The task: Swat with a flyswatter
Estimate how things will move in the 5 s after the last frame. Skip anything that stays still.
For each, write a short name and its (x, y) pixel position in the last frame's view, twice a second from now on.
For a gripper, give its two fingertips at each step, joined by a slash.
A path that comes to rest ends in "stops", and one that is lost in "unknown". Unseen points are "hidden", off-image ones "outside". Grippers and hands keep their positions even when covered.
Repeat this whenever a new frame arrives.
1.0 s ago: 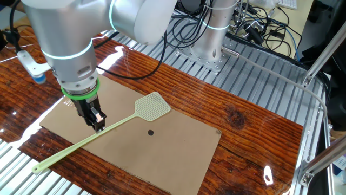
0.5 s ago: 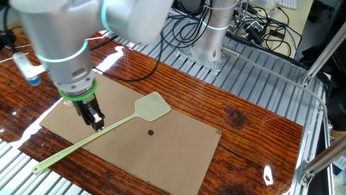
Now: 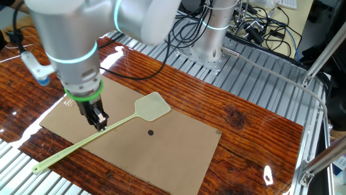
light green flyswatter: (108, 129) (108, 129) (108, 129) (108, 129) (108, 129) (106, 127) (108, 125) (108, 127) (100, 135) (101, 140) (102, 146)
gripper: (100, 130)/(93, 122) (99, 138)/(92, 130) (95, 142)/(89, 134) (94, 141)/(87, 133) (94, 141)/(87, 134) (92, 138)/(90, 137) (94, 138)/(92, 136) (84, 143)/(83, 141) (82, 149)/(81, 147) (84, 153)/(83, 151) (85, 157)/(83, 154)

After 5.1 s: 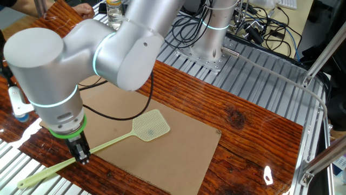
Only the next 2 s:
gripper: (85, 158)/(83, 153) (89, 163)/(83, 149) (88, 155)/(83, 146) (90, 142)/(90, 142) (102, 131)/(102, 131)

